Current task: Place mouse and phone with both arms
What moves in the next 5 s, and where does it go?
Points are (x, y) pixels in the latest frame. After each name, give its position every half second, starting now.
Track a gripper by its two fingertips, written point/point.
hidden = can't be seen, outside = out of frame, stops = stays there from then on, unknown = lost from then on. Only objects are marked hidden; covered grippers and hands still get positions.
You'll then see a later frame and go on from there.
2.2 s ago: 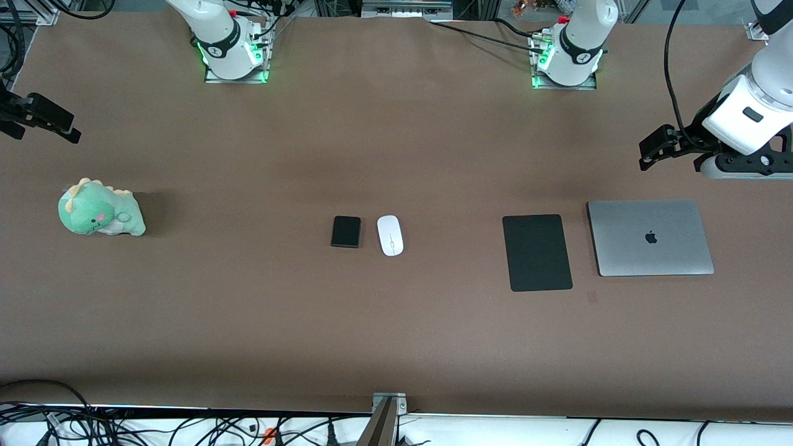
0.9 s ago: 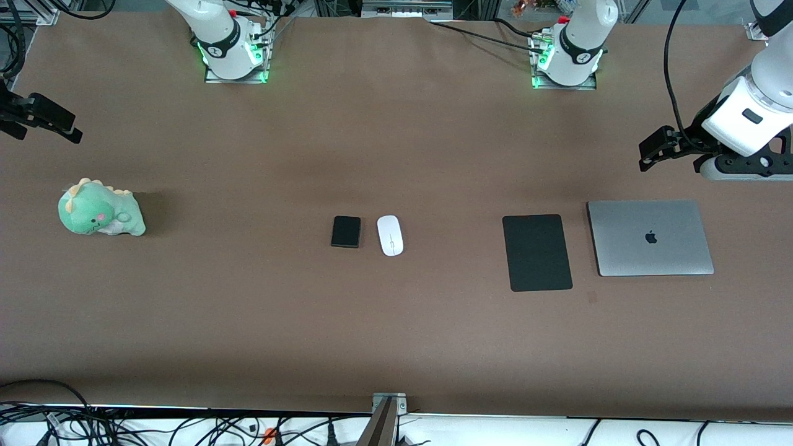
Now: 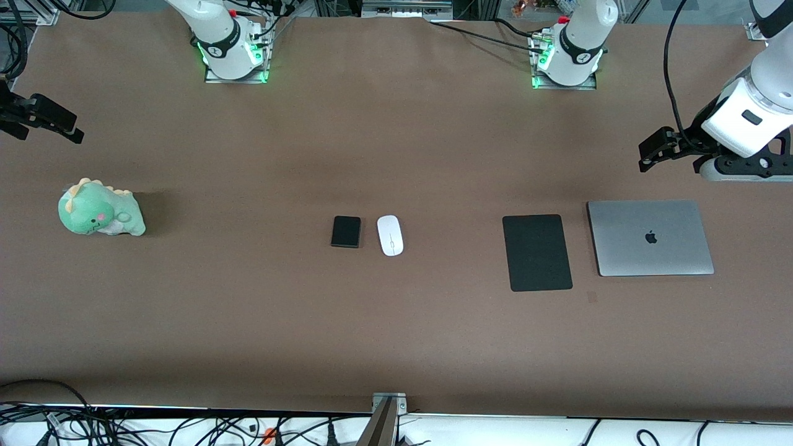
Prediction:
robot's left gripper: (642, 167)/(692, 168) (642, 167)/(692, 168) (642, 167)/(692, 168) (642, 167)/(692, 168) (629, 167)/(679, 169) (599, 181)/(644, 185) (530, 195)/(570, 195) (441, 205)/(477, 199) (387, 211)/(420, 204) (374, 224)/(405, 218) (369, 225)/(399, 220)
robot's right gripper: (30, 136)/(80, 140) (30, 136)/(80, 140) (30, 136)/(80, 140) (30, 136)/(80, 140) (32, 135)/(82, 139) (61, 140)/(108, 143) (105, 166)/(148, 170) (143, 194)/(183, 199) (163, 205)/(201, 209) (192, 213)/(229, 220) (206, 218)/(242, 225)

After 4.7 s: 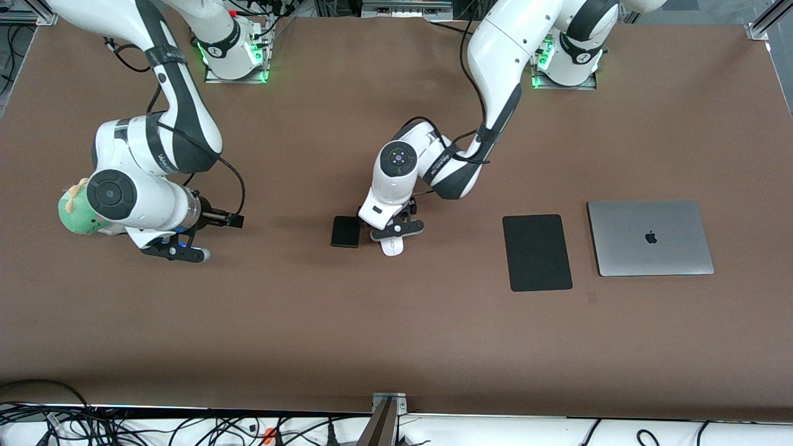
white computer mouse: (390, 235) (390, 235) (390, 236) (401, 247) (455, 271) (516, 254) (534, 241) stops
robot's left gripper: (369, 223)/(400, 217) (370, 227)/(401, 222) (373, 228)/(400, 224) (386, 240)/(407, 237) (438, 266)/(460, 264) (513, 249)/(535, 249) (522, 230)/(548, 231) (533, 239)/(565, 240) (575, 216)/(614, 216) (634, 159)/(682, 158) (652, 158)/(705, 157)
robot's right gripper: (200, 216)/(236, 222) (210, 217)/(246, 225) (220, 217)/(255, 226) (225, 219)/(260, 229) (227, 218)/(262, 228) (243, 214)/(277, 224) (286, 220)/(319, 230) (321, 227)/(354, 232) (329, 233)/(361, 234) stops

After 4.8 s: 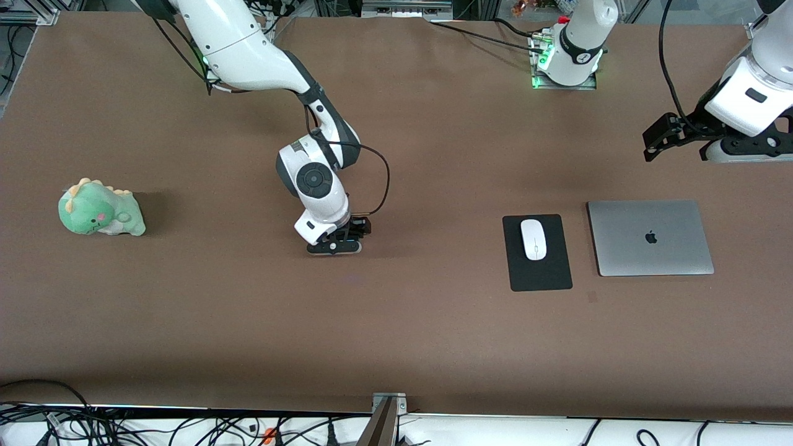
small black phone: (346, 232) (336, 233) (308, 234) (259, 232) (216, 225) (199, 224) stops
robot's right gripper: (329, 236)/(360, 235) (328, 231)/(355, 230) (295, 236)/(323, 234) (230, 234)/(259, 233) (196, 226)/(224, 224) (185, 227)/(212, 224) (174, 227)/(207, 224) (175, 225)/(209, 221) (164, 210)/(199, 206) (137, 177)/(175, 173) (125, 152)/(168, 153)

